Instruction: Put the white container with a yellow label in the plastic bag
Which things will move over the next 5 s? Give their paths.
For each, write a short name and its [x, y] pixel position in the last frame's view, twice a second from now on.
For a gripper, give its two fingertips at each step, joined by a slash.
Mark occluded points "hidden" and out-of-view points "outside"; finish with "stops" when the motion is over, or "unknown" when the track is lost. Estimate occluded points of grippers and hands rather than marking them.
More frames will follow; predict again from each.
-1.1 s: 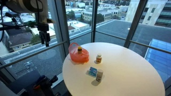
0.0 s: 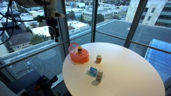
gripper: [57, 42]/[53, 40] [70, 41]/[66, 38] [81, 42]/[76, 39] [83, 42]/[79, 39] [84, 42]/[80, 39] [92, 44]/[87, 40] [98, 48]/[94, 44] [102, 52]/[96, 48] [102, 55]/[96, 51] [103, 56]/[97, 52] [101, 57]/[98, 55]

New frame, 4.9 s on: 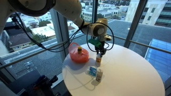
white container with yellow label: [99, 58] [98, 52] [97, 46] [92, 46] [86, 47] [85, 49] [85, 52] [84, 55] stops
gripper: [101, 57]/[98, 55] [102, 54]/[99, 52] [99, 44]/[96, 43] [93, 42]/[90, 40] [87, 45]/[85, 44] [84, 48]/[82, 46] [84, 50]/[81, 48] [86, 53]/[84, 51] [86, 55]/[84, 53] [89, 53]/[84, 49] [88, 49]/[83, 45]

